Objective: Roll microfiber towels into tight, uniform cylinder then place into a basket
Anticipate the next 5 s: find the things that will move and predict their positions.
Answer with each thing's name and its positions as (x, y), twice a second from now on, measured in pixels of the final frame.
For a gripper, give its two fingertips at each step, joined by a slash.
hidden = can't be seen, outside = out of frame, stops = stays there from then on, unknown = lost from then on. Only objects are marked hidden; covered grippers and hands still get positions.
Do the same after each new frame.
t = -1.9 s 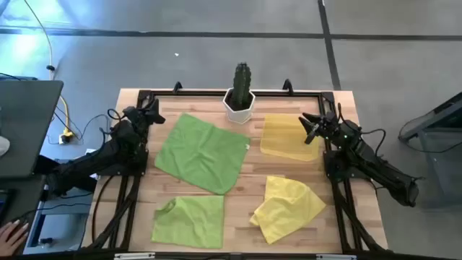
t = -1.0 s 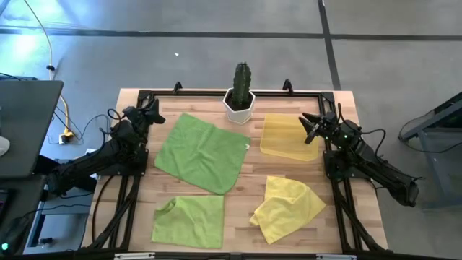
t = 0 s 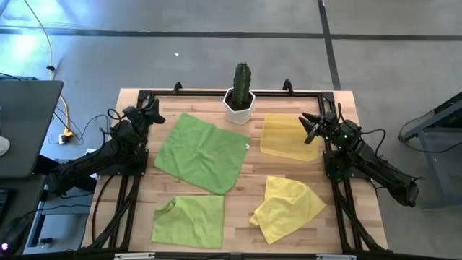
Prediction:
robot's left gripper: (156, 100)/(159, 100) (156, 100)/(159, 100) (156, 100)/(159, 100) (156, 100)/(159, 100) (159, 98)/(161, 99) (161, 105)/(161, 109) (183, 102)/(184, 107) (217, 123)/(218, 127) (228, 144)/(229, 148) (225, 156)/(226, 160) (223, 168)/(224, 172)
robot's right gripper: (299, 117)/(302, 114) (299, 117)/(302, 114) (299, 117)/(302, 114) (299, 117)/(302, 114) (299, 117)/(302, 114) (301, 113)/(304, 109) (307, 106)/(310, 103) (298, 108)/(300, 103) (279, 113)/(281, 108) (263, 151)/(264, 145) (258, 190)/(258, 184)

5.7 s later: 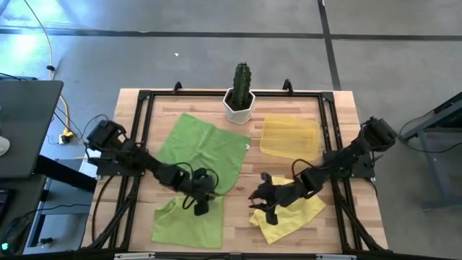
light green towel: (189, 222) (183, 224) (165, 220) (160, 209) stops
yellow towel: (286, 208) (286, 208) (286, 208) (286, 208) (292, 208) (302, 208) (312, 208) stops
yellow plastic basket: (290, 136) (290, 136) (290, 136) (290, 136) (290, 136) (290, 136) (290, 136) (291, 134) (291, 130) (292, 127) (292, 126)
robot's left gripper: (214, 196)/(214, 200) (199, 204)/(198, 208) (175, 193)/(174, 198) (159, 175)/(159, 180) (186, 184)/(186, 189) (200, 188)/(200, 193) (200, 188)/(200, 193) (200, 188)/(201, 193) (200, 187)/(201, 193) (207, 188)/(208, 193) (225, 174)/(227, 178)
robot's right gripper: (248, 206)/(248, 199) (248, 203)/(248, 196) (250, 201)/(250, 194) (247, 202)/(247, 195) (261, 211)/(262, 205) (286, 216)/(287, 210) (302, 209)/(303, 202) (279, 170)/(283, 165) (280, 151)/(284, 147) (267, 156)/(270, 151) (265, 167)/(267, 161)

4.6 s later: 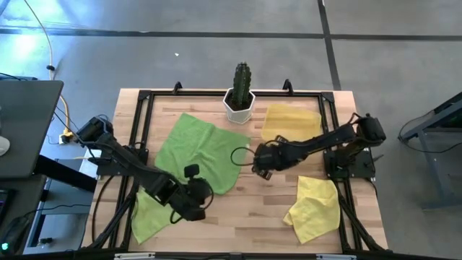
large green towel: (203, 153) (203, 153) (210, 167) (215, 180) (215, 185) (221, 185) (230, 179) stops
robot's left gripper: (212, 188)/(213, 193) (226, 171)/(228, 175) (227, 195)/(228, 199) (211, 221)/(209, 226) (207, 222)/(206, 228) (202, 221)/(201, 226) (203, 209)/(202, 214) (204, 207)/(203, 212) (209, 196)/(209, 201) (204, 227)/(202, 232) (199, 208)/(199, 213)
robot's right gripper: (263, 158)/(266, 153) (265, 168)/(267, 162) (257, 161)/(260, 155) (237, 160)/(239, 154) (230, 162)/(232, 156) (242, 159)/(244, 153) (254, 152)/(256, 147) (238, 183)/(239, 176) (240, 183)/(242, 177) (243, 174)/(245, 168) (230, 184)/(232, 178)

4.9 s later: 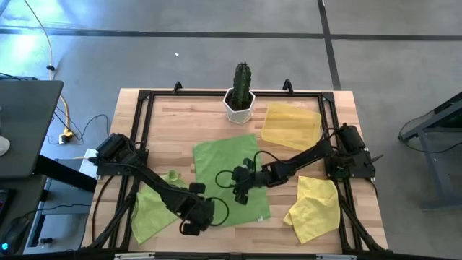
large green towel: (231, 181) (232, 175) (233, 170) (233, 170) (233, 170) (233, 170) (232, 168) (231, 166) (229, 164) (228, 161) (227, 160)
robot's left gripper: (200, 208)/(200, 213) (199, 212)/(198, 217) (199, 212)/(198, 217) (200, 211)/(199, 216) (200, 211)/(200, 216) (201, 212)/(200, 217) (201, 212)/(200, 217) (213, 211)/(212, 216) (227, 197)/(228, 202) (232, 194)/(233, 201) (230, 185)/(232, 191)
robot's right gripper: (229, 185)/(231, 179) (239, 174)/(241, 169) (243, 164)/(246, 159) (260, 193)/(260, 186) (273, 202)/(272, 195) (273, 200)/(272, 193) (273, 199)/(273, 198) (261, 196)/(261, 196) (253, 180)/(253, 180) (253, 168)/(253, 168) (254, 166)/(254, 166)

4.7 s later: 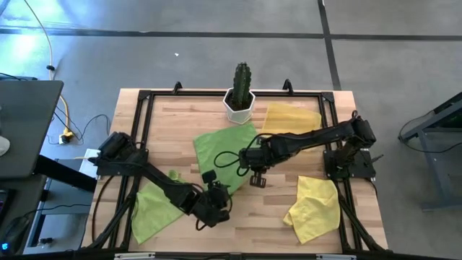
large green towel: (227, 160) (227, 160) (227, 160) (227, 159) (227, 159) (227, 159) (227, 159) (227, 159) (225, 160) (223, 165) (223, 168)
robot's left gripper: (231, 186)/(233, 193) (223, 190)/(226, 196) (203, 181)/(206, 186) (219, 184)/(221, 190) (218, 188)/(219, 194) (218, 194)/(217, 199) (223, 190)/(221, 194) (222, 192)/(221, 193) (214, 194)/(214, 194) (205, 194)/(205, 194) (203, 197)/(203, 197)
robot's right gripper: (253, 166)/(253, 166) (255, 166)/(255, 166) (255, 164)/(255, 164) (254, 151)/(254, 151) (254, 146)/(254, 146) (254, 146)/(254, 146) (253, 146)/(253, 146) (253, 146)/(253, 146) (255, 152)/(255, 152) (256, 174)/(256, 174) (254, 196)/(254, 196)

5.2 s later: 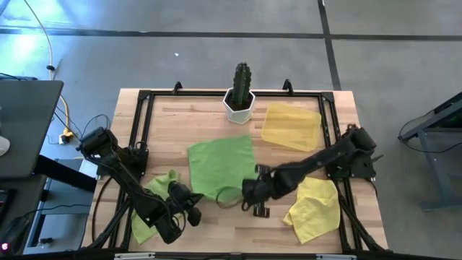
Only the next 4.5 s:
robot's left gripper: (203, 194)/(203, 194) (194, 169)/(195, 169) (195, 159)/(195, 159) stops
robot's right gripper: (251, 191)/(251, 191) (247, 160)/(247, 160) (247, 147)/(247, 144) (245, 155)/(245, 149) (246, 150)/(245, 144) (245, 149)/(244, 144) (246, 151)/(246, 148) (248, 150)/(248, 149) stops

